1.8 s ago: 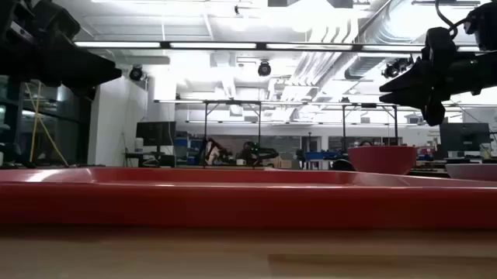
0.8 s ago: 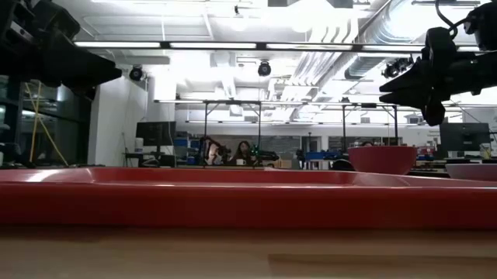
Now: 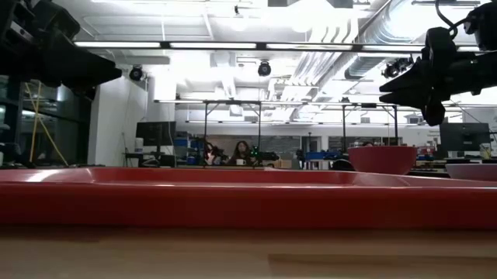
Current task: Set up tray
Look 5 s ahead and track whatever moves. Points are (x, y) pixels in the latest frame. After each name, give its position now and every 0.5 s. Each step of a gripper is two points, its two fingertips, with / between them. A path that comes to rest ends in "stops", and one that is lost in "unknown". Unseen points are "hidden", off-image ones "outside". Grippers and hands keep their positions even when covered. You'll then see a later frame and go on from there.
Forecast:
robot's left gripper: (122, 78)/(114, 70) (122, 78)/(114, 70) (123, 59)/(117, 43) outside (122, 1)/outside (123, 3)/outside outside outside outside outside outside
robot's right gripper: (379, 91)/(380, 98) (379, 91)/(380, 98) (379, 92)/(380, 98) (377, 80)/(378, 88) (377, 64)/(377, 72) (377, 63)/(377, 71) (377, 65)/(378, 72) (377, 65)/(378, 72) (377, 65)/(378, 72) (377, 69)/(378, 76) (377, 70)/(378, 77)

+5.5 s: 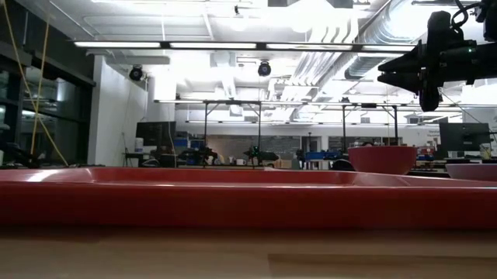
pink mug: hidden hidden hidden hidden hidden hidden (2, 39) (65, 57) (120, 89) (126, 113) (121, 134)
robot's left gripper: outside outside outside outside outside outside outside (88, 57)/(87, 56) (138, 84)/(138, 84) (150, 109)/(149, 109) (139, 132)/(138, 132)
robot's right gripper: (377, 70)/(378, 77) (377, 71)/(378, 78) (377, 73)/(378, 80) (377, 74)/(378, 81) (377, 74)/(378, 81) (377, 74)/(378, 81) (377, 73)/(378, 80) (377, 73)/(378, 80) (377, 77)/(378, 84) (377, 80)/(378, 87) (377, 81)/(379, 88)

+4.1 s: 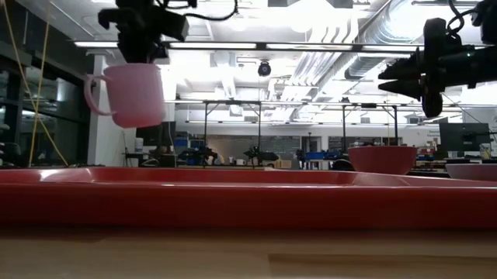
pink mug: (130, 95) (125, 117) (120, 139) (117, 151) stops
robot's left gripper: (145, 90)/(145, 89) (151, 112)/(151, 112) (135, 136)/(134, 136) (137, 139)/(137, 139) (138, 139)/(136, 139) (137, 139)/(135, 139) (134, 139)/(131, 138) (141, 130)/(139, 129) (144, 99)/(141, 97) (146, 56)/(145, 53) (132, 21)/(132, 17)

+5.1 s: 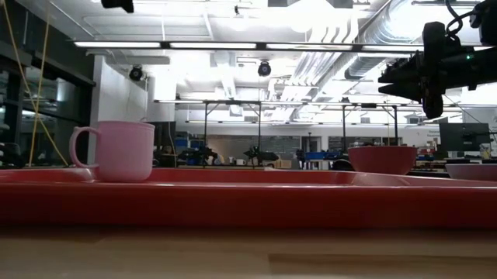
robot's left gripper: (131, 15)/(131, 10) (131, 9)/(130, 3) (126, 25)/(125, 20) (117, 32)/(116, 26) (116, 47)/(115, 42) (114, 53)/(114, 48) (125, 66)/(124, 61) (121, 70)/(120, 66) (112, 71)/(111, 66) (112, 71)/(111, 67) (115, 58)/(113, 53)
robot's right gripper: (377, 82)/(379, 88) (377, 82)/(379, 88) (377, 82)/(379, 88) (377, 69)/(377, 76) (379, 55)/(378, 63) (382, 39)/(380, 47) (379, 31)/(378, 39) (378, 15)/(376, 23) (369, 7)/(367, 16) outside/(376, 11) (414, 5)/(404, 19)

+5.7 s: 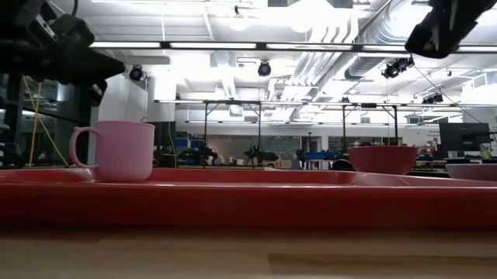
robot's right gripper: (458, 32)/(447, 46) (481, 89)/(467, 97) (479, 122)/(465, 126) outside/(482, 147) outside/(488, 166) outside/(494, 165) (475, 150)/(462, 151) (494, 170)/(480, 170) (490, 171)/(475, 171) outside/(487, 182) outside

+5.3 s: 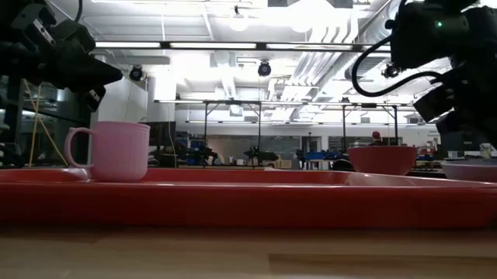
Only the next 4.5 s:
pale pink plate: (475, 170) (483, 146) (486, 121) (463, 78) (411, 43) (321, 30) (252, 33) (216, 59) (189, 87) (185, 107)
robot's right gripper: outside outside outside outside (446, 82)/(446, 82) (366, 70)/(366, 70) (326, 79)/(326, 79) (294, 105)/(294, 105) (284, 122)/(284, 122) (281, 131)/(281, 131)

